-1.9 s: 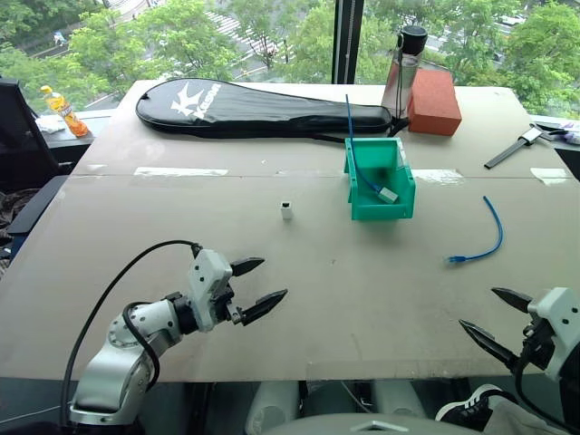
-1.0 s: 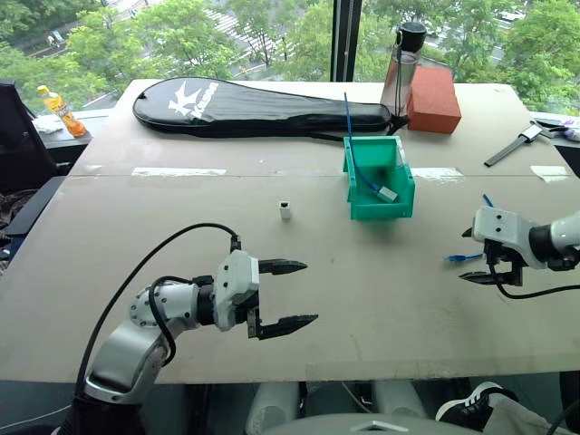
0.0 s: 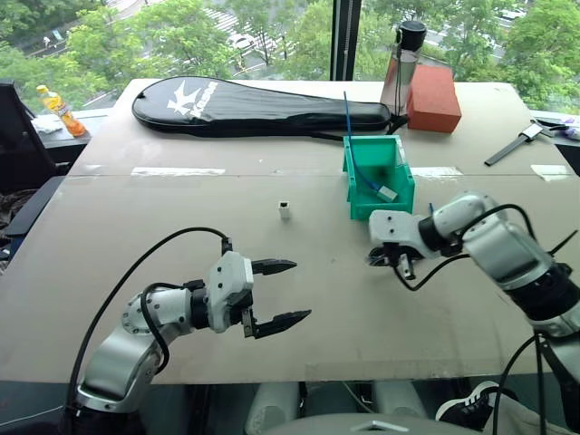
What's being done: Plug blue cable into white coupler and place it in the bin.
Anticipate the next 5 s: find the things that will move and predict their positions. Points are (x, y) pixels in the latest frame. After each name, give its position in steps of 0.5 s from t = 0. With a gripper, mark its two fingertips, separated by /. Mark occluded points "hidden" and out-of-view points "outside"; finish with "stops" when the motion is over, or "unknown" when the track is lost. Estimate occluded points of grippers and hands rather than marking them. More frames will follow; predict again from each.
blue network cable: (418, 244) (389, 240) (389, 240) (389, 240) (391, 243) (410, 223) (418, 210) (423, 206) (426, 204) (430, 203) (432, 208)
left gripper: (297, 265)/(312, 311) (291, 258)/(305, 299) (317, 238)/(326, 276) (335, 232)/(344, 264) (343, 250)/(347, 261) (355, 236)/(356, 245) (359, 225)/(360, 236) (359, 224)/(361, 235) (314, 214)/(322, 230) (266, 197)/(280, 216) (277, 202)/(288, 221)
right gripper: (368, 256)/(368, 264) (356, 242)/(350, 267) (411, 250)/(390, 282) (444, 268)/(418, 301) (434, 264)/(408, 289) (386, 237)/(366, 245) (364, 222)/(356, 225) (361, 221)/(356, 223) (364, 222)/(360, 224) (368, 222)/(364, 226) (368, 226)/(364, 228)

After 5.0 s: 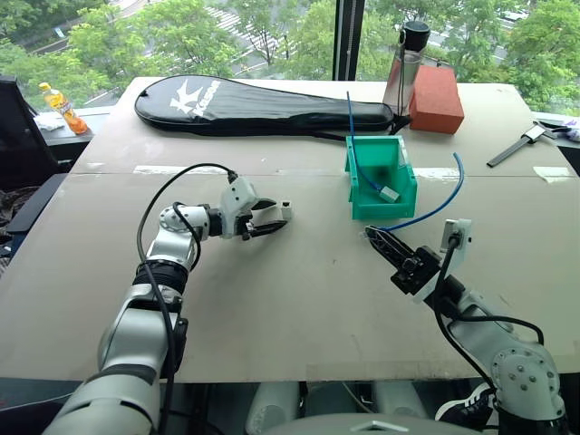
blue network cable: (432, 208) (441, 212) (447, 177) (366, 179) (343, 185) (335, 191) (326, 196) (325, 198) (326, 201) stops
white coupler: (286, 210) (286, 209) (320, 237) (340, 251) (344, 254) (344, 254) (341, 255) (342, 256) (346, 256) stops
left gripper: (277, 202)/(288, 221) (292, 206)/(297, 214) (330, 236)/(331, 247) (347, 250)/(349, 260) (351, 253)/(353, 263) (351, 253)/(353, 263) (348, 254)/(350, 263) (349, 254)/(350, 264) (353, 254)/(354, 264) stops
right gripper: (368, 226)/(364, 228) (374, 230)/(371, 233) (379, 218)/(373, 225) (351, 234)/(349, 242) (342, 239)/(341, 248) (339, 241)/(340, 250) (335, 242)/(336, 251) (335, 240)/(335, 253) (339, 239)/(338, 260) (340, 239)/(339, 250) (338, 239)/(337, 247)

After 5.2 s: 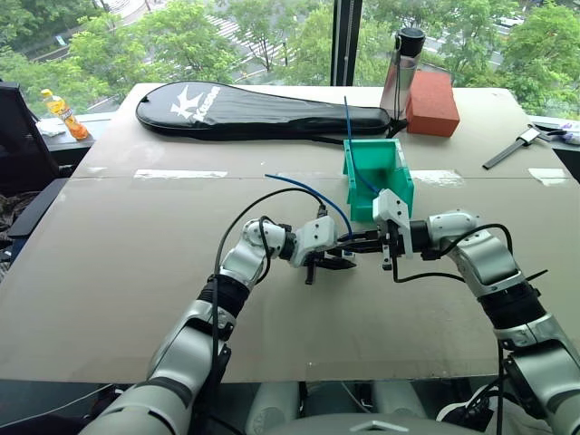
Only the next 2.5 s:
blue network cable: (330, 201) (337, 156) (346, 100) (357, 108) (361, 147) (362, 163)
white coupler: (348, 256) (360, 220) (375, 175) (382, 172) (386, 190) (387, 197)
left gripper: (354, 256)/(357, 266) (368, 220)/(371, 229) (385, 176)/(388, 184) (364, 180)/(370, 190) (298, 214)/(311, 228) (261, 230)/(280, 251)
right gripper: (337, 239)/(336, 247) (381, 234)/(370, 246) (435, 228)/(411, 244) (468, 232)/(438, 249) (481, 242)/(453, 259) (491, 244)/(456, 267)

